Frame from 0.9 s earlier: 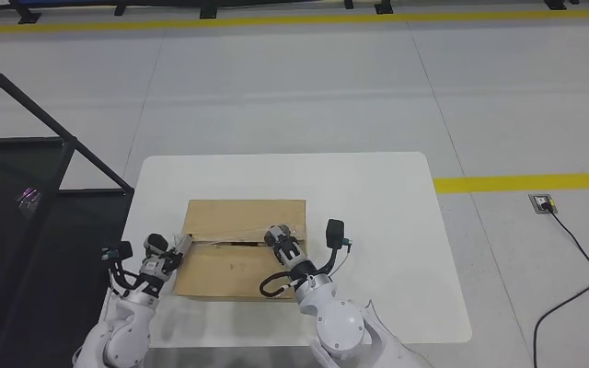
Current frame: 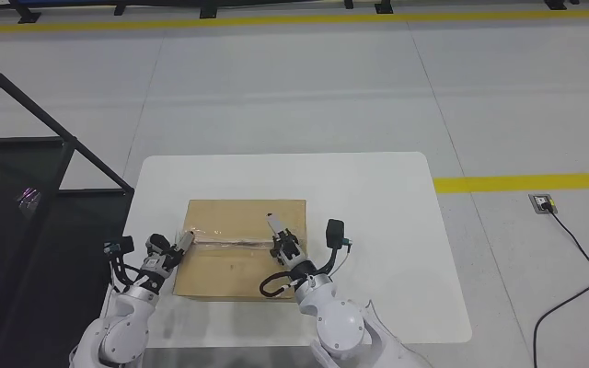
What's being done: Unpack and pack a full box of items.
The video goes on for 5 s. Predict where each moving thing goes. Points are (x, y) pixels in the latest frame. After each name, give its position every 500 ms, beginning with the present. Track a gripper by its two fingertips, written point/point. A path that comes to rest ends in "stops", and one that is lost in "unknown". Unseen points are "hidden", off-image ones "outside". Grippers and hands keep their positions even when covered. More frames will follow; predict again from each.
robot's left gripper: (158, 238)/(194, 234) (159, 240)/(194, 234) (157, 240)/(193, 235) (138, 235)/(155, 234) (186, 232)/(159, 215) (205, 238)/(187, 216) (222, 236)/(210, 213) (226, 236)/(216, 211) (228, 236)/(216, 213) (255, 236)/(250, 211) (282, 236)/(285, 211)
robot's right gripper: (270, 213)/(280, 245) (280, 213)/(290, 244) (277, 213)/(291, 245) (275, 212)/(289, 244) (276, 214)/(290, 245) (275, 215)/(290, 247) (273, 216)/(288, 247) (287, 213)/(300, 244) (306, 203)/(311, 233) (336, 212)/(331, 241) (363, 220)/(351, 248)

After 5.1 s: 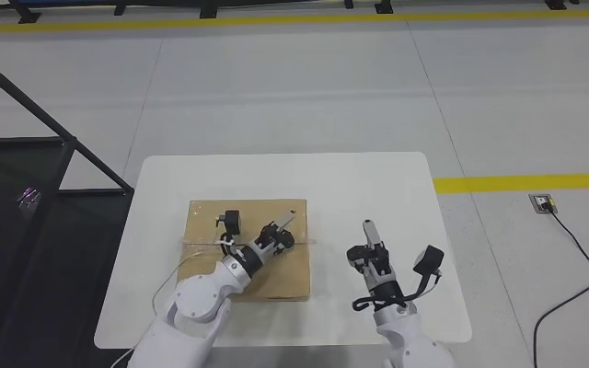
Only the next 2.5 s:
robot's left gripper: (287, 236)/(291, 211) (307, 239)/(315, 213) (304, 235)/(311, 211) (253, 232)/(253, 208) (187, 237)/(173, 213) (147, 240)/(116, 220)
robot's right gripper: (369, 221)/(356, 249) (394, 237)/(377, 263) (391, 235)/(374, 261) (370, 225)/(358, 253) (347, 216)/(340, 244) (351, 216)/(342, 244)

